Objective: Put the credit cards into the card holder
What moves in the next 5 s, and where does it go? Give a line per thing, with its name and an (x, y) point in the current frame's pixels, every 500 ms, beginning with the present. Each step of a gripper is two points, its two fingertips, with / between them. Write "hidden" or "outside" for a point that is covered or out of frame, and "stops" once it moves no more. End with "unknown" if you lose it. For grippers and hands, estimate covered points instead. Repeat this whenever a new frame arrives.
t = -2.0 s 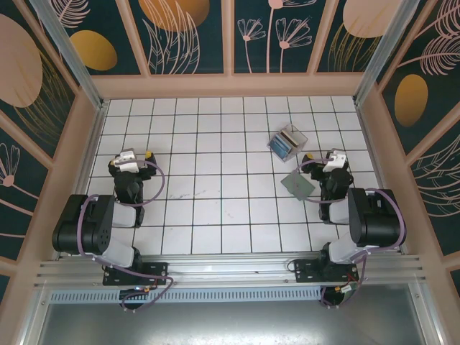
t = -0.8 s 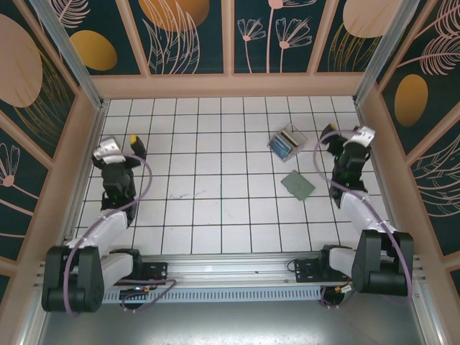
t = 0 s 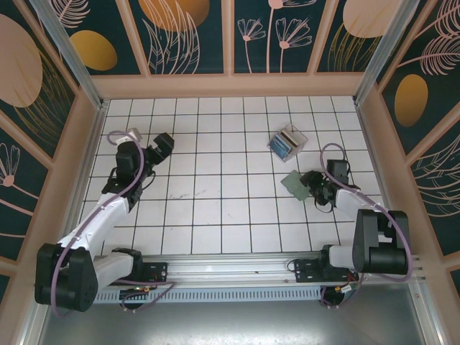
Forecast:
green card holder: (298, 185) (286, 180) (287, 180) (287, 180) (270, 176) (247, 177) (232, 187) (231, 189) (233, 191) (231, 191) (227, 188)
robot's left gripper: (151, 150)/(167, 137) (173, 168)/(190, 158) (189, 166)/(205, 161) (193, 167)/(208, 162) (192, 167)/(207, 163) (189, 167)/(206, 164) (188, 174)/(204, 171) (188, 176)/(205, 174) (194, 177)/(209, 174) (202, 182)/(214, 179) (211, 184)/(219, 180)
robot's right gripper: (304, 180)/(313, 192) (295, 184)/(295, 184) (283, 174)/(290, 177) (282, 177)/(289, 185) (280, 173)/(288, 179) (236, 186)/(243, 184) (231, 190)/(240, 186) (229, 195)/(238, 192) (239, 193)/(241, 192) (242, 196)/(242, 195) (235, 183)/(235, 183)

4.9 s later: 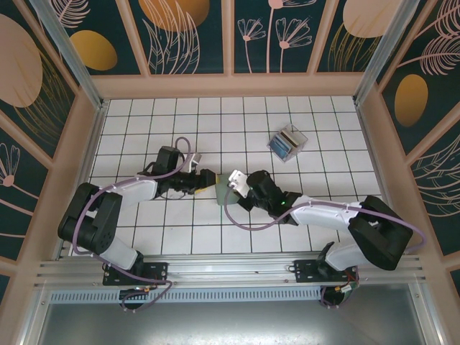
green card holder: (228, 190) (224, 181) (220, 176) (218, 177) (216, 179) (218, 184) (223, 189) (226, 192) stops
robot's left gripper: (209, 186)/(218, 181) (217, 178)/(217, 178) (214, 174)/(214, 174) (211, 174)/(212, 174) (211, 175)/(211, 175) (213, 181)/(213, 181) (219, 191)/(227, 187) (217, 188)/(229, 183) (218, 189)/(229, 184) (218, 188)/(228, 184) (217, 189)/(222, 187)
robot's right gripper: (237, 187)/(237, 187) (233, 179)/(233, 179) (226, 187)/(232, 180) (215, 174)/(221, 171) (219, 173)/(219, 173) (237, 183)/(238, 183) (238, 184)/(238, 184) (237, 185)/(237, 185) (236, 185)/(236, 185) (235, 181)/(235, 181) (248, 178)/(249, 178)

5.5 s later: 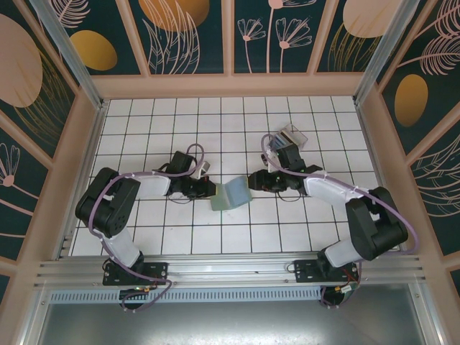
robot's right gripper: (248, 184)/(256, 185) (247, 196)/(253, 197) (246, 196)/(247, 197) (246, 198)/(249, 199) (248, 197)/(251, 198) (247, 199)/(249, 200) (247, 199)/(249, 200) (247, 199)/(250, 200) (248, 200)/(250, 200) (246, 202)/(249, 202) (245, 201)/(248, 202)

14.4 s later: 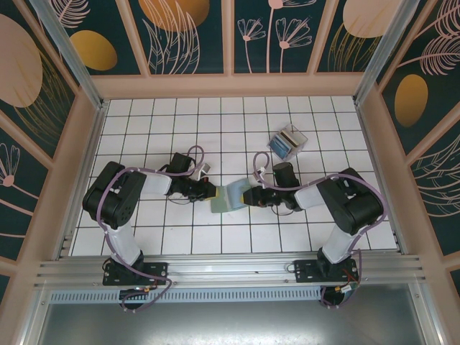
robot's right gripper: (240, 200)/(243, 200) (243, 200)/(247, 201) (249, 201)/(252, 201) stops

